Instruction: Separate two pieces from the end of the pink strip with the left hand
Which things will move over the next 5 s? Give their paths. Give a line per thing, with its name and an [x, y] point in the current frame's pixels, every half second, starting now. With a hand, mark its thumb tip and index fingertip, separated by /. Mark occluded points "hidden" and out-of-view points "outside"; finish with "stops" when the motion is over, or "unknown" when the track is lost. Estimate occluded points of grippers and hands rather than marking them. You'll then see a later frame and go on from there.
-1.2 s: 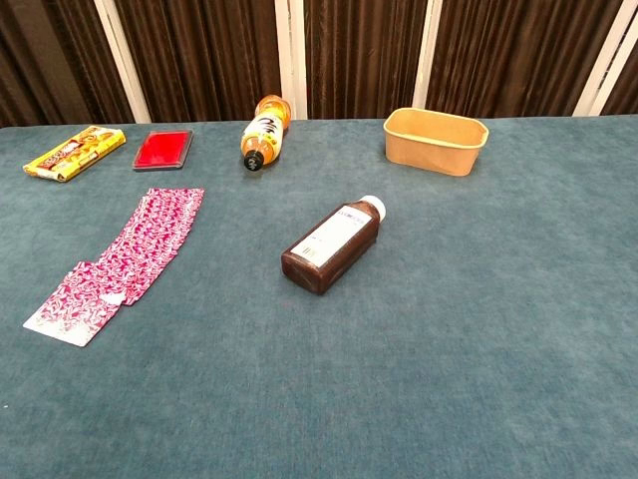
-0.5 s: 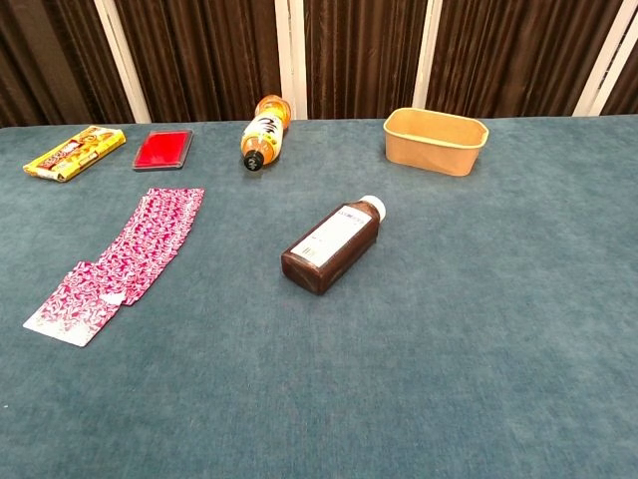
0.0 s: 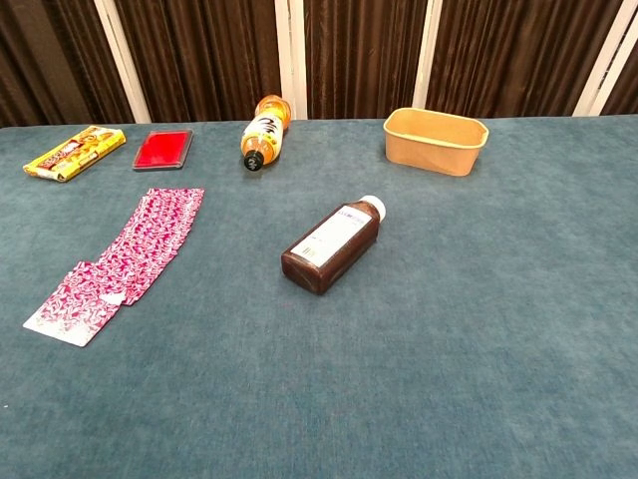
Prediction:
pink patterned playing card: [72, 316] [72, 316] [72, 316] [72, 316] [72, 316] [72, 316] [66, 323] [43, 349] [25, 373] [20, 380] [20, 380]
left robot hand: outside outside [0, 304]/[3, 262] [0, 319]/[24, 279] [0, 336]/[50, 300] [0, 344]/[62, 311] [0, 356]/[58, 325] [0, 383]/[34, 352] [0, 402]/[16, 370] [0, 362]/[19, 327] [0, 322]/[44, 286]

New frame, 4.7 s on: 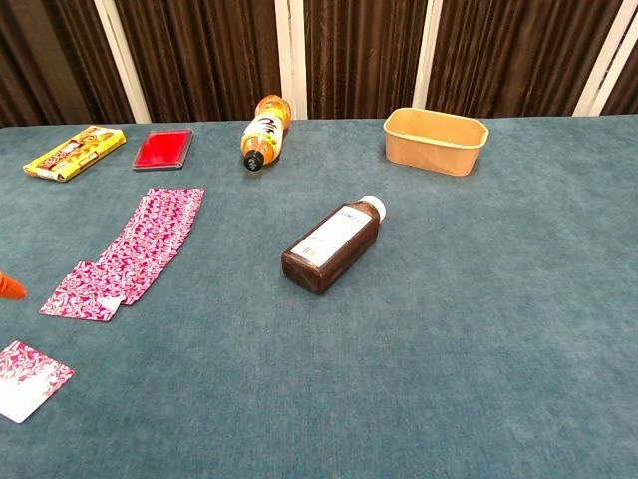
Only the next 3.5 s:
pink patterned playing card: [86, 297] [86, 298] [82, 299] [60, 300] [32, 303] [4, 307] stops
left robot hand: [0, 331]/[25, 294] [3, 321]/[57, 286] [14, 327]/[77, 297] [5, 331]/[55, 300] [0, 333]/[42, 301] outside outside outside

